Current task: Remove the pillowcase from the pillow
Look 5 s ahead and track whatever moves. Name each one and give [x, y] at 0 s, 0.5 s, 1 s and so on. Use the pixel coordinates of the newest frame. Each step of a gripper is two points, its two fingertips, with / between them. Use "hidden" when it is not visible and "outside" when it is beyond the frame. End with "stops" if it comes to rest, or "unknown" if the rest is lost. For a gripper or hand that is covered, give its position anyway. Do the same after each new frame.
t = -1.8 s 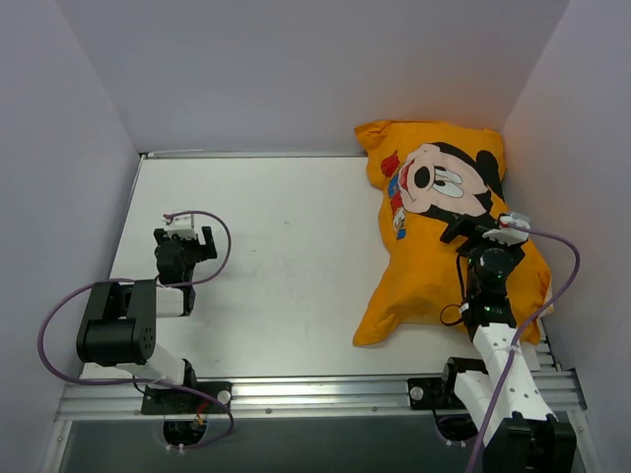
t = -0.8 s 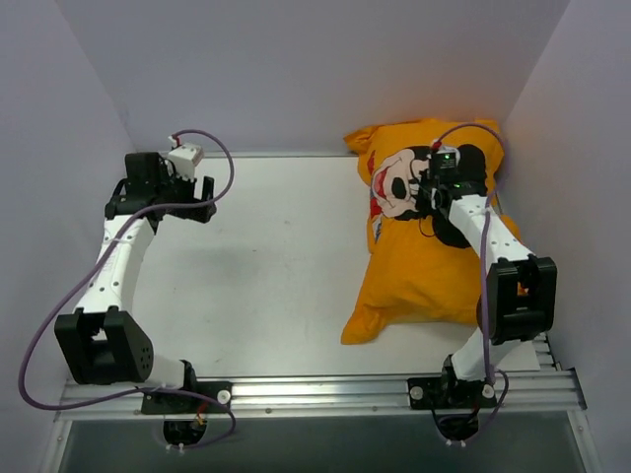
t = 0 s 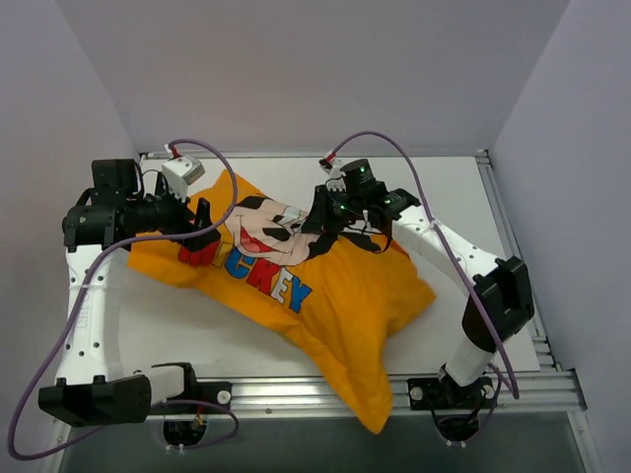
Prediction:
orange Mickey pillowcase: [294, 276] [291, 264] [286, 254] [275, 244] [265, 241] [260, 241] [268, 244] [275, 246] [276, 234] [256, 212] [251, 207]
white pillow: hidden hidden hidden hidden hidden [257, 253] [265, 248] [272, 242] [272, 229] [254, 211] [249, 207]
robot's left gripper: [196, 216]/[221, 235] [228, 254]/[240, 290] [239, 243]/[244, 276] [237, 219]/[237, 219] [232, 157]/[232, 157] [277, 183]/[277, 183] [283, 158]/[306, 177] [272, 152]/[297, 184] [240, 243]/[260, 270] [269, 228]/[289, 256] [302, 199]/[326, 223]
robot's right gripper: [303, 228]/[303, 227] [299, 222]/[300, 222] [298, 220]/[299, 220] [322, 199]/[341, 199] [267, 270]/[274, 269] [313, 263]/[327, 266] [401, 187]/[424, 195] [382, 258]/[407, 266] [365, 256]/[365, 256] [358, 196]/[372, 199] [341, 210]/[351, 212]

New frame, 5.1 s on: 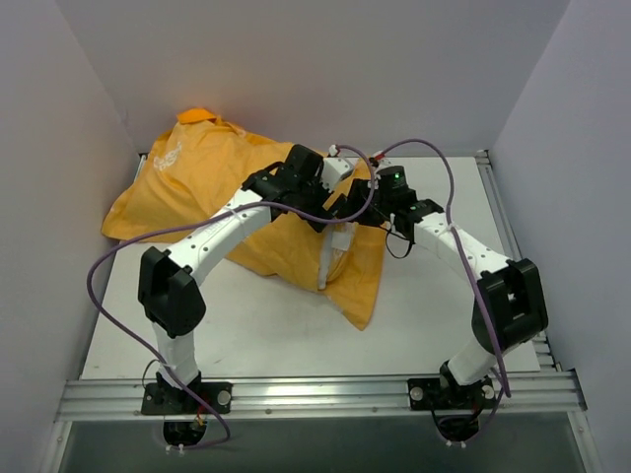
orange Mickey pillowcase: [251, 207] [249, 206] [247, 205] [245, 205] [242, 206] [238, 207] [237, 207] [237, 207] [240, 205] [244, 215] [248, 223]
robot's left gripper: [304, 199]/[328, 223] [314, 208]/[314, 208] [279, 207]/[279, 207] [250, 206]/[257, 213] [335, 214]/[342, 253] [317, 229]/[319, 263] [302, 241]/[302, 242] [293, 253]/[293, 253] [287, 272]/[287, 272] [293, 259]/[293, 259] [305, 230]/[305, 230]
robot's right gripper: [337, 214]/[347, 216] [332, 221]/[335, 222] [377, 226]/[377, 226] [351, 238]/[352, 238] [322, 241]/[322, 242] [325, 244]/[325, 244] [329, 243]/[329, 243] [348, 212]/[348, 212] [363, 204]/[363, 204] [344, 214]/[344, 214] [360, 196]/[384, 205]

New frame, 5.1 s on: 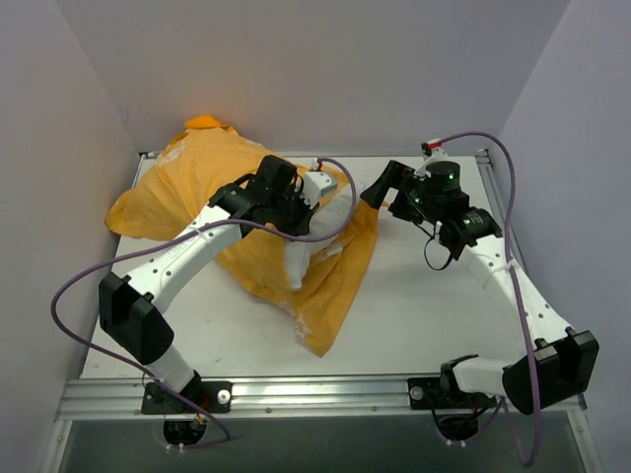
orange Mickey pillowcase: [249, 224] [248, 223] [247, 223] [244, 222] [241, 221] [240, 227] [241, 231] [248, 235] [259, 235] [266, 230] [263, 218]
white pillow: [253, 215] [252, 215] [252, 215] [249, 214] [246, 215] [247, 221] [249, 224] [261, 226] [282, 228] [294, 224] [295, 214]
robot's left gripper: [307, 231]/[307, 231] [309, 227]/[309, 227] [310, 223]/[310, 223] [310, 224]/[310, 224] [309, 224]/[309, 224] [304, 204]/[323, 232] [291, 213]/[304, 236] [298, 211]/[300, 214] [280, 197]/[280, 197] [263, 190]/[279, 210] [289, 217]/[284, 257]
robot's right gripper: [361, 195]/[388, 205] [335, 195]/[354, 215] [329, 207]/[344, 230] [312, 204]/[325, 226] [308, 212]/[309, 213] [315, 229]/[316, 230] [316, 233]/[317, 233] [335, 227]/[336, 228] [341, 236]/[342, 236] [374, 229]/[375, 230] [367, 204]/[368, 205]

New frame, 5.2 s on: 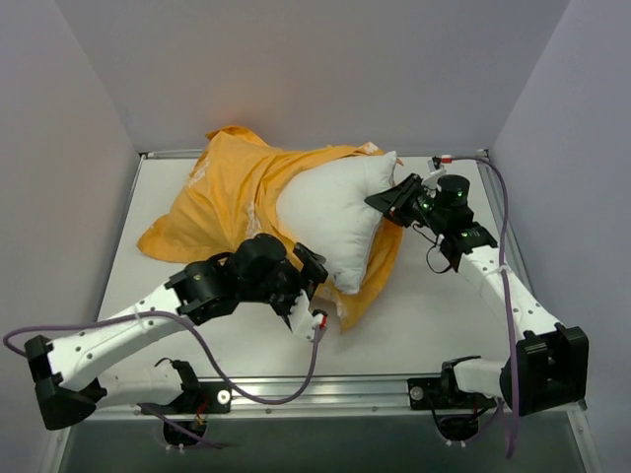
orange Mickey pillowcase: [262, 214] [260, 212] [260, 212] [269, 205] [287, 198] [296, 200] [286, 202] [286, 202] [287, 203] [276, 220] [261, 238]
white pillow: [296, 210] [295, 209] [296, 207] [307, 210] [323, 219] [327, 232] [311, 237] [310, 238] [313, 238] [320, 245] [323, 252]
robot's left gripper: [324, 260]/[307, 293] [334, 264]/[318, 288] [320, 275]/[317, 279] [294, 283]/[294, 283] [265, 242]/[263, 246] [334, 232]/[322, 272] [372, 224]/[377, 253] [378, 213]/[383, 229] [378, 216]/[378, 216] [328, 175]/[328, 175] [286, 152]/[304, 176]
robot's right gripper: [366, 200]/[367, 201] [366, 196]/[367, 197] [365, 196]/[366, 197] [368, 186]/[368, 187] [397, 257]/[398, 258] [377, 271]/[379, 272] [369, 281]/[370, 282] [370, 282]/[371, 283] [372, 280]/[373, 281] [399, 266]/[400, 267] [409, 255]/[410, 255]

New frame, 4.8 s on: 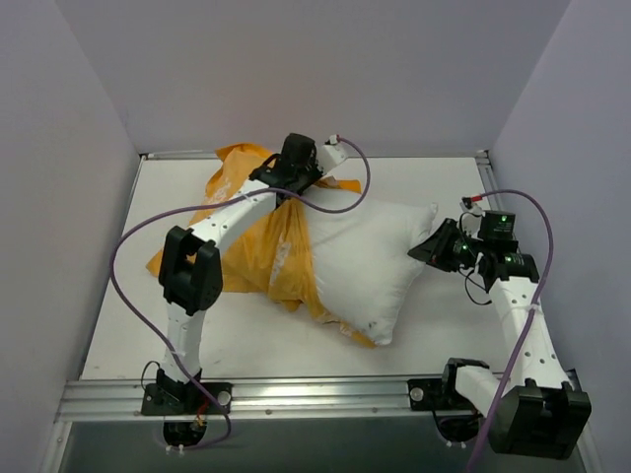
orange Mickey pillowcase: [260, 238] [261, 238] [262, 235] [263, 235] [262, 231] [270, 232] [272, 233] [278, 233] [285, 234] stops
white pillow: [323, 252] [323, 251] [323, 249] [329, 246] [329, 240] [335, 244] [338, 245] [345, 244] [355, 245] stops
robot's left gripper: [302, 173]/[302, 174] [295, 137]/[317, 164] [293, 247]/[306, 273] [274, 253]/[274, 253] [236, 235]/[236, 235] [193, 207]/[216, 230] [169, 256]/[192, 275] [183, 260]/[183, 260] [94, 210]/[94, 210] [185, 250]/[207, 267] [195, 249]/[214, 268]
robot's right gripper: [410, 253]/[412, 253] [405, 252]/[407, 253] [405, 249]/[406, 250] [413, 246]/[414, 247] [420, 237]/[421, 238] [426, 243]/[427, 244] [426, 240]/[427, 241] [429, 239]/[430, 240] [451, 239]/[452, 240] stops

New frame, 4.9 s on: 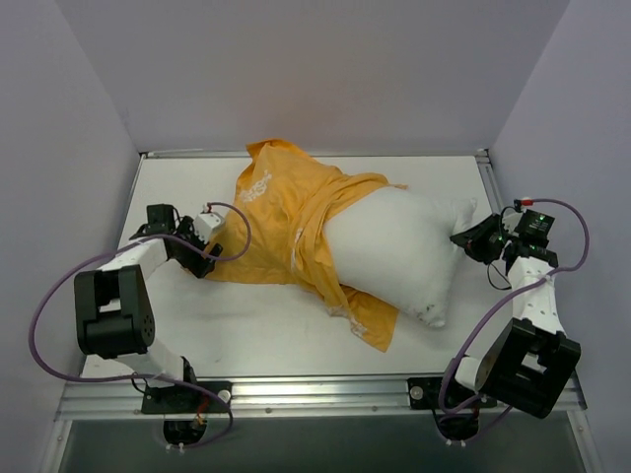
orange Mickey pillowcase: [288, 235] [288, 235] [282, 239] [265, 232] [180, 224] [145, 222] [165, 219] [180, 219] [191, 219] [214, 215] [238, 196]
white pillow: [359, 245] [359, 245] [357, 248] [360, 245] [266, 247] [204, 251] [228, 257] [247, 258] [257, 258] [278, 252] [309, 235]
robot's left gripper: [194, 250]/[214, 270] [204, 246]/[217, 263] [188, 246]/[188, 246] [101, 201]/[101, 201] [14, 123]/[14, 123] [84, 121]/[84, 121] [91, 110]/[91, 110] [93, 110]/[93, 110] [95, 115]/[95, 115] [93, 114]/[93, 114] [63, 106]/[63, 106]
robot's right gripper: [452, 239]/[452, 240] [452, 239]/[452, 240] [454, 239]/[455, 241] [454, 245]/[455, 246] [482, 245]/[482, 245] [411, 222]/[420, 226] [230, 275]/[259, 245] [248, 290]/[271, 260] [259, 302]/[278, 270] [283, 291]/[297, 277] [328, 260]/[330, 259]

